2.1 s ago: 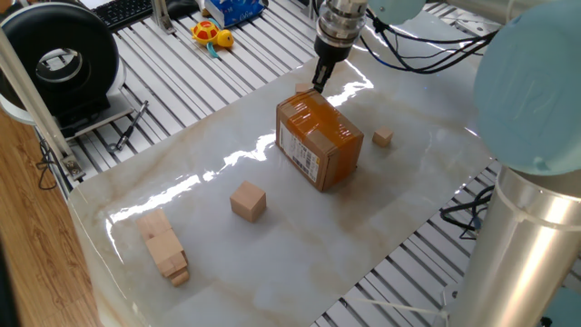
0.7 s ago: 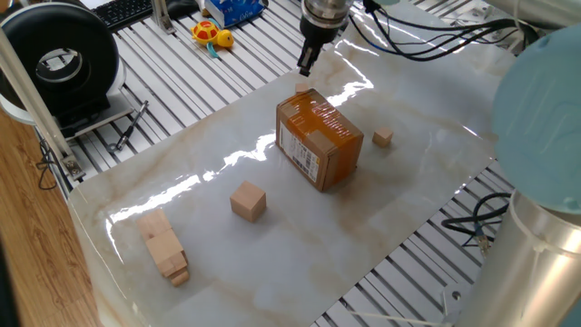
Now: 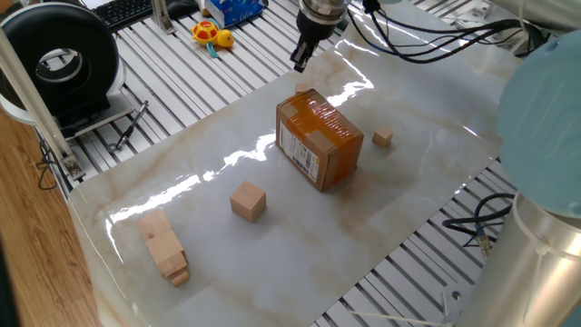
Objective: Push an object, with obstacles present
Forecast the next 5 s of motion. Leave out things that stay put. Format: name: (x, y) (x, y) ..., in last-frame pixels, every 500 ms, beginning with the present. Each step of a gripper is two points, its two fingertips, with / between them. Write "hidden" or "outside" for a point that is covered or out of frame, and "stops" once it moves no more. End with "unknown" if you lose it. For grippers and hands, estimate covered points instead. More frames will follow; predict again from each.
gripper: (298, 70)/(298, 70) (286, 65)/(287, 65) (277, 68)/(278, 67) (277, 70)/(277, 70) (278, 74)/(278, 73) (289, 81)/(289, 80) (295, 82)/(295, 81) (301, 80)/(301, 80) (296, 80)/(296, 80) (288, 81)/(288, 81) (287, 83)/(288, 83)

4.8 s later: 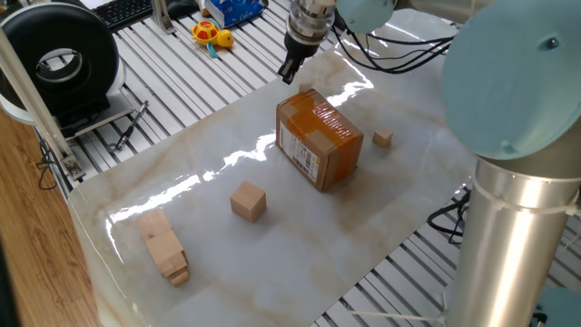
small wooden cube: (305, 92) (306, 92) (312, 94) (326, 97) (334, 100) (334, 100) (334, 100) (334, 100) (338, 102) (345, 106) (353, 109)
gripper: (287, 82)/(287, 81) (289, 84)/(289, 84) (298, 87)/(298, 86) (315, 89)/(316, 88) (325, 92)/(325, 92) (316, 86)/(317, 85) (310, 82)/(310, 82) (312, 87)/(312, 87) (321, 93)/(321, 93) (332, 98)/(332, 98) (341, 104)/(341, 104)

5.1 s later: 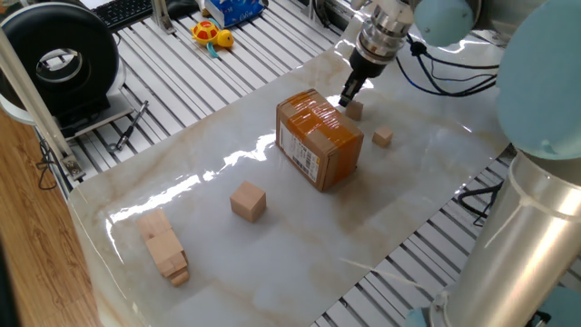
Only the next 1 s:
gripper: (342, 104)/(342, 104) (337, 97)/(337, 96) (336, 83)/(336, 83)

